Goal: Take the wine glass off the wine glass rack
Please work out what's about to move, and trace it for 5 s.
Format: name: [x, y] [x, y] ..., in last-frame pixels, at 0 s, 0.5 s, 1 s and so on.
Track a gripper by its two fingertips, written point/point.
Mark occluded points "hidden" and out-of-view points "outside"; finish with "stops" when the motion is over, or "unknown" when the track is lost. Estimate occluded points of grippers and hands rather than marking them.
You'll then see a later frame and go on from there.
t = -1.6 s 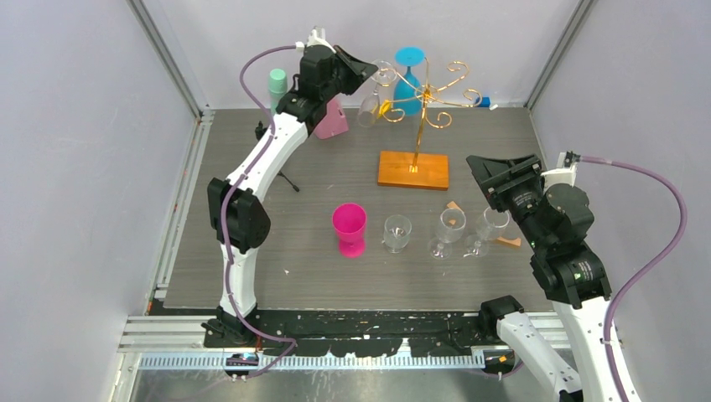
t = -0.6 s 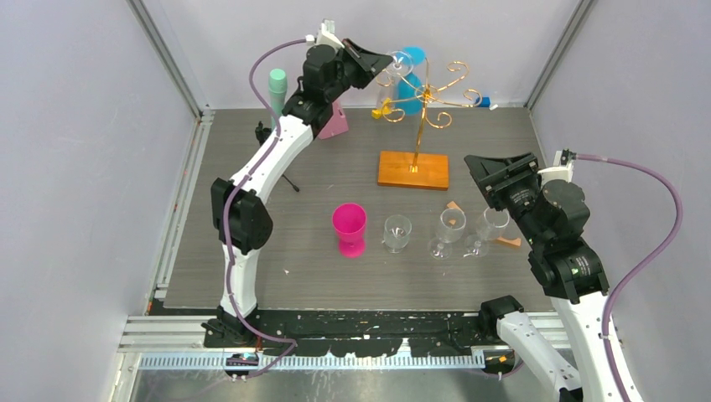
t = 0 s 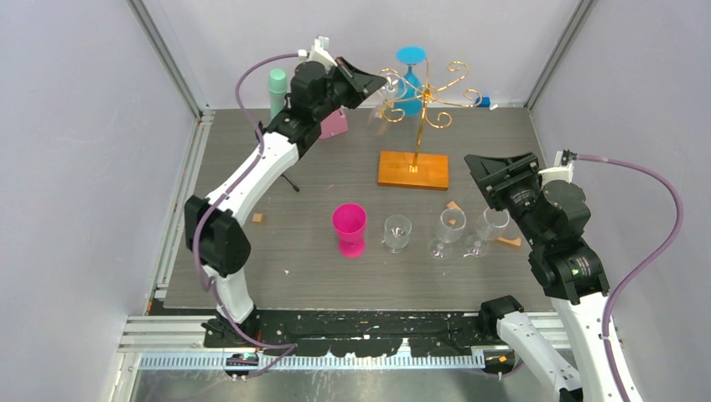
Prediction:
clear champagne flute: [382, 111] [354, 126] [322, 147] [283, 191] [297, 213] [297, 215] [295, 212] [305, 179] [331, 147] stops
robot's left gripper: [383, 80]/[383, 79] [360, 86]/[360, 86] [316, 119]/[316, 118] [262, 165]/[263, 165] [282, 183]/[282, 182] [281, 183]/[281, 183] [280, 184]/[284, 170] [276, 189]/[287, 171] [291, 180]/[301, 169] [301, 171]/[304, 166] [309, 166]/[310, 165]
robot's right gripper: [467, 156]/[473, 169] [459, 151]/[464, 162] [417, 138]/[423, 138] [334, 181]/[342, 164] [292, 205]/[298, 181] [286, 202]/[287, 190] [284, 189]/[284, 187] [314, 145]/[314, 144] [366, 110]/[367, 110] [363, 113]/[363, 113] [371, 116]/[371, 116]

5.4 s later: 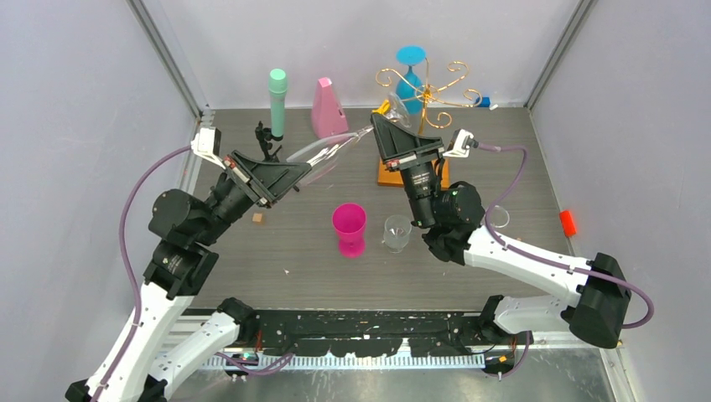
clear champagne flute: [330, 151] [313, 137] [284, 152] [287, 201] [300, 218] [304, 228] stops
robot's left gripper: [311, 162]/[311, 162] [301, 148]/[301, 147] [276, 160]/[278, 159] [285, 209]/[287, 209] [295, 220]/[297, 220] [306, 226]/[308, 227] [300, 209]/[315, 213] [273, 175]/[310, 188] [254, 171]/[294, 183] stops
robot's right gripper: [373, 116]/[373, 116] [363, 123]/[368, 127] [374, 130]/[384, 135] [380, 140]/[392, 144] [389, 142]/[400, 146] [392, 148]/[404, 152] [394, 151]/[407, 156] [389, 133]/[409, 139] [372, 100]/[398, 102] [407, 70]/[425, 78] [410, 55]/[426, 65]

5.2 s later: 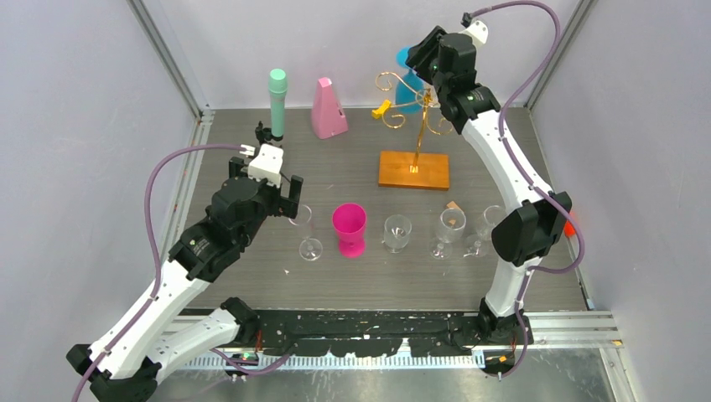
blue wine glass: [409, 83] [410, 88] [409, 87] [407, 86] [408, 86] [408, 85] [410, 82] [415, 76] [419, 71] [419, 71] [414, 75]
robot's right gripper: [410, 52]/[426, 62] [411, 54]/[425, 64] [421, 54]/[434, 64] [425, 55]/[430, 61] [421, 55]/[426, 61] [414, 55]/[418, 62] [418, 56]/[419, 59] [419, 54]/[419, 54] [424, 49]/[424, 49] [430, 47]/[430, 47] [423, 51]/[423, 51]

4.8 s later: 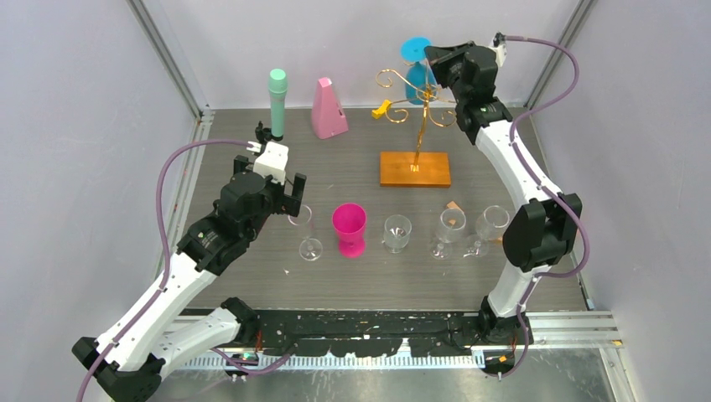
blue wine glass: [419, 73] [408, 78] [397, 76] [369, 56] [359, 69] [363, 112] [376, 122] [378, 125] [371, 133] [355, 137] [279, 134]
robot's left gripper: [260, 175]/[298, 186] [260, 175]/[298, 186] [260, 175]/[298, 186] [259, 176]/[297, 185] [272, 158]/[309, 164] [324, 155]/[343, 157] [343, 150]/[346, 153] [340, 145]/[347, 150] [349, 144]/[352, 147] [345, 148]/[345, 148] [280, 134]/[281, 134]
robot's right gripper: [428, 51]/[428, 51] [419, 53]/[419, 53] [409, 53]/[409, 53] [390, 36]/[390, 36] [383, 43]/[383, 43] [411, 92]/[411, 92] [431, 101]/[431, 101] [434, 106]/[434, 106] [425, 109]/[425, 109] [419, 111]/[413, 114] [408, 114]/[393, 132]

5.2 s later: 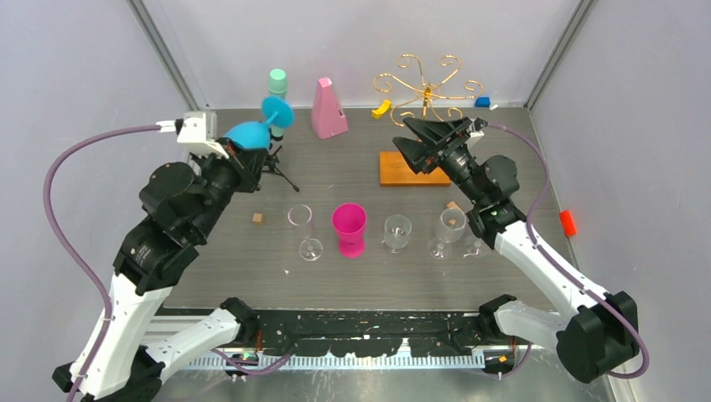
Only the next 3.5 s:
blue wine glass: [253, 133] [240, 177] [252, 204] [260, 221] [262, 232] stops
robot's left gripper: [266, 147]/[267, 147] [250, 183]/[251, 183] [267, 211]/[268, 211] [275, 222]/[275, 222] [272, 234]/[274, 234] [264, 221]/[277, 224] [237, 204]/[276, 210] [220, 197]/[262, 201]
robot's right gripper: [406, 120]/[395, 137] [416, 124]/[415, 138] [419, 133]/[423, 147] [421, 134]/[424, 147] [423, 134]/[427, 147] [425, 135]/[428, 148] [435, 139]/[446, 151] [524, 157]/[550, 171]

